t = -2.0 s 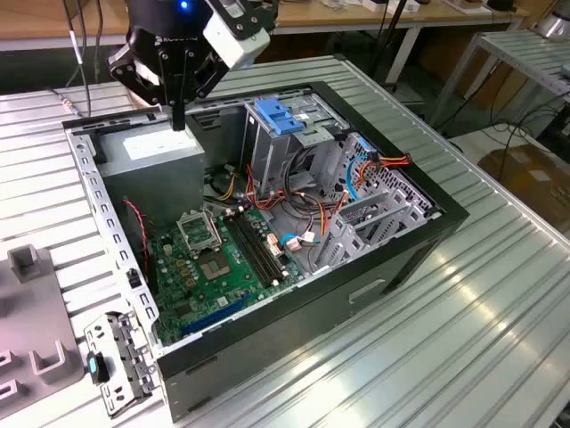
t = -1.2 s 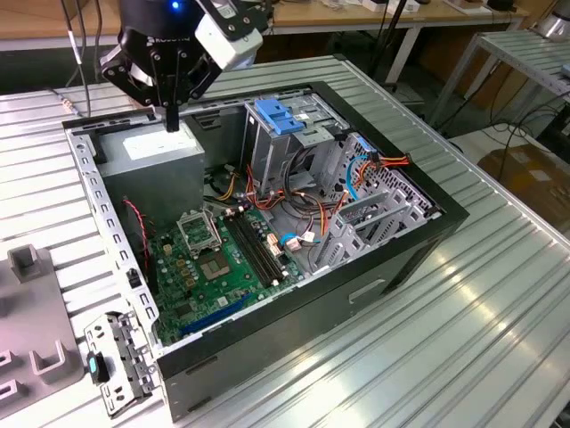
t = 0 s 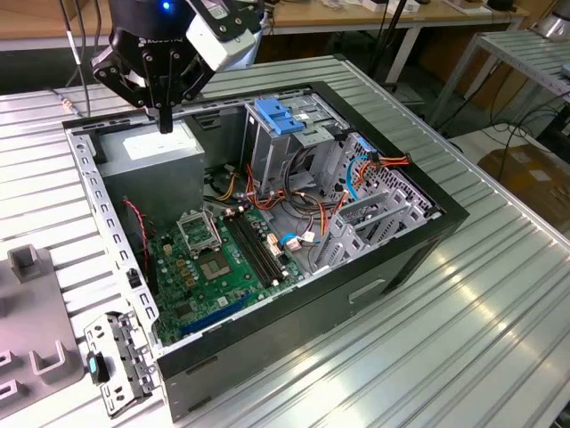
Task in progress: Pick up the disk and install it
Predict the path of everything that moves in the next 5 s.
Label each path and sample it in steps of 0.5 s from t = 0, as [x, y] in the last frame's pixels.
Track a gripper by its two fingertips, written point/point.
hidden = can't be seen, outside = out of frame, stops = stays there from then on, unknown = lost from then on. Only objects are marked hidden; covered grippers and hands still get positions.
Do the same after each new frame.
gripper: [166, 130]/[165, 130] [161, 131]/[160, 131] [157, 131]/[156, 132] [153, 132]/[153, 132] [150, 133]/[149, 133] [146, 134]/[146, 134] [142, 135]/[142, 135] [138, 136]/[137, 136] [132, 137]/[132, 137] [121, 137]/[121, 137] [109, 137]/[108, 137]

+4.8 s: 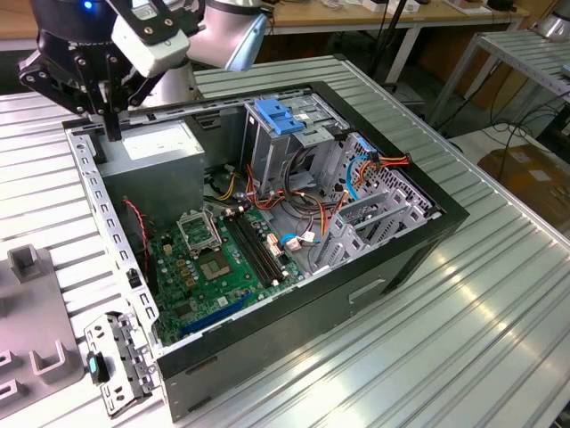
gripper: [114, 137]/[114, 137] [96, 139]/[95, 139] [84, 140]/[84, 140] [68, 143]/[67, 143] [55, 145]/[55, 145] [42, 147]/[41, 147] [23, 150]/[22, 150] [6, 153]/[5, 153] outside outside outside

